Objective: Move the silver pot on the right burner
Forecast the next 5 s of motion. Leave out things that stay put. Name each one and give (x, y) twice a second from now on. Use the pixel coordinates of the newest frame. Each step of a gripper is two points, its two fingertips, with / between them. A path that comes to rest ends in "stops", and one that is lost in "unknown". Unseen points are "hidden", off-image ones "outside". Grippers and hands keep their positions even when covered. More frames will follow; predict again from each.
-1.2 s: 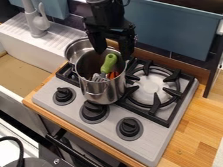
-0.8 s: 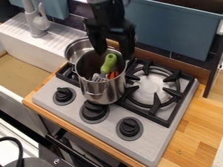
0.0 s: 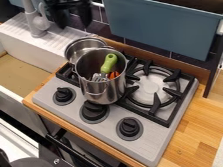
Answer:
shallow silver pot: (86, 55) (86, 55) (86, 55) (86, 55) (86, 55) (85, 53) (79, 46) (73, 34) (70, 16) (94, 24) (132, 43)
black robot gripper: (62, 28)/(86, 27) (51, 38)/(73, 37) (54, 48)/(76, 46) (56, 57)/(79, 56) (62, 60)/(73, 60) (64, 57)/(69, 59) (58, 49)/(62, 50) (50, 37)/(55, 38) (46, 21)/(52, 20) (68, 29)/(74, 29) (103, 48)/(108, 48)

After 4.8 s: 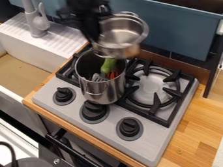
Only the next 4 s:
shallow silver pot: (120, 36) (150, 54) (169, 66) (166, 71) (164, 76) (161, 79) (152, 77) (146, 74) (146, 74)
tall steel pot: (101, 76) (101, 76) (101, 76) (101, 76) (101, 76) (101, 76) (101, 76) (96, 74) (94, 74)
green-handled spatula: (105, 69) (105, 69) (105, 69) (105, 69) (105, 69) (105, 69) (105, 69) (100, 67) (98, 67)
black robot gripper: (91, 41)/(96, 41) (121, 57)/(126, 58) (140, 64)/(145, 64) (139, 69)/(144, 70) (139, 74)/(143, 75) (136, 77)/(141, 78) (128, 74)/(133, 76) (122, 71)/(128, 72) (117, 65)/(135, 71)

